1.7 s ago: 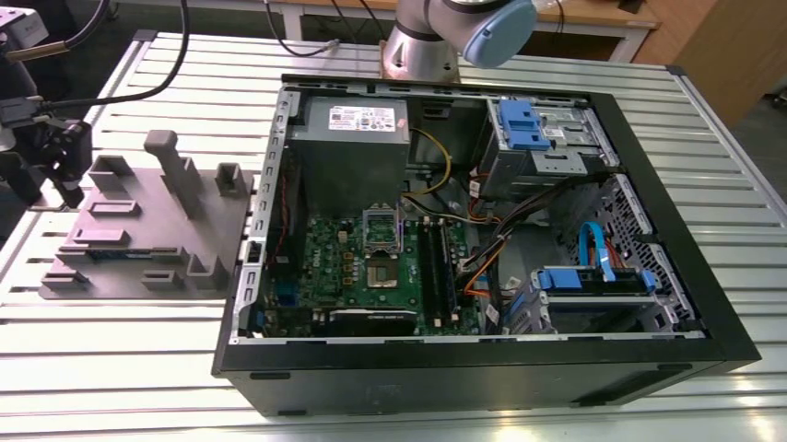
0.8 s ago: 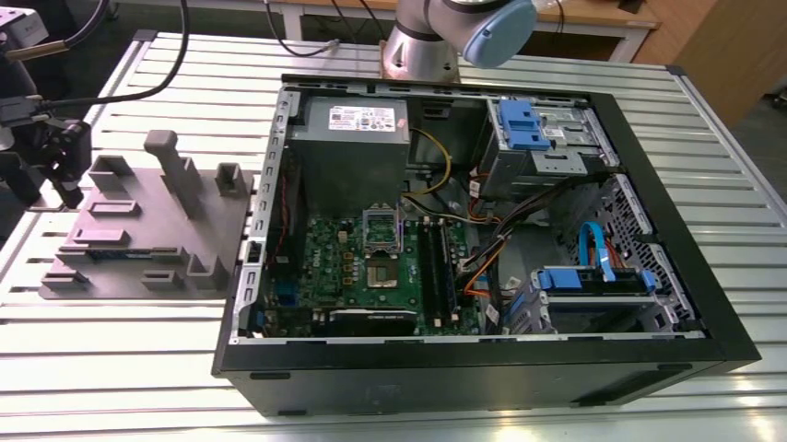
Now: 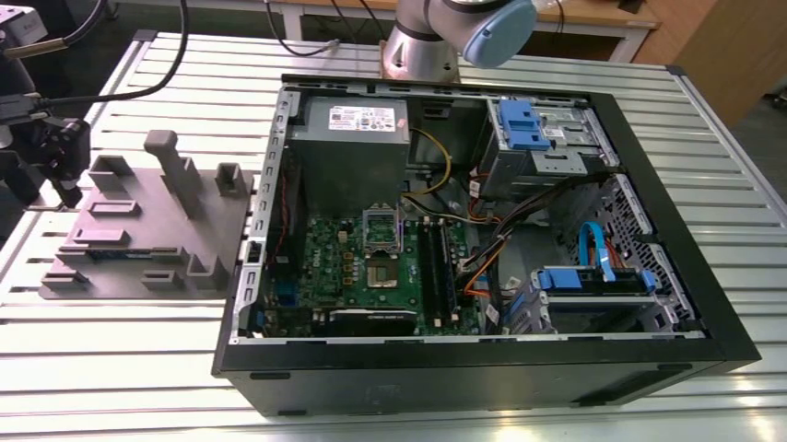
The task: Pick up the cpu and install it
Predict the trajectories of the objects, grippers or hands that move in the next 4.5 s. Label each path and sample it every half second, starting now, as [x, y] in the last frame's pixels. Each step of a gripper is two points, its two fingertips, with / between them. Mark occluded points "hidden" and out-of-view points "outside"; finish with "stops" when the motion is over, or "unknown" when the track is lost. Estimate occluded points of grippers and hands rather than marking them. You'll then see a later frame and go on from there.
square silver CPU: [47, 196] [49, 193] [51, 189] [50, 185] [49, 180] [49, 175] [48, 172] [48, 172] [46, 169] [45, 165]
gripper: [76, 210]/[40, 209] [76, 209]/[40, 208] [83, 200]/[47, 199] [84, 193]/[48, 192] [81, 188]/[45, 187] [77, 184]/[41, 182] [77, 183]/[41, 182] stops

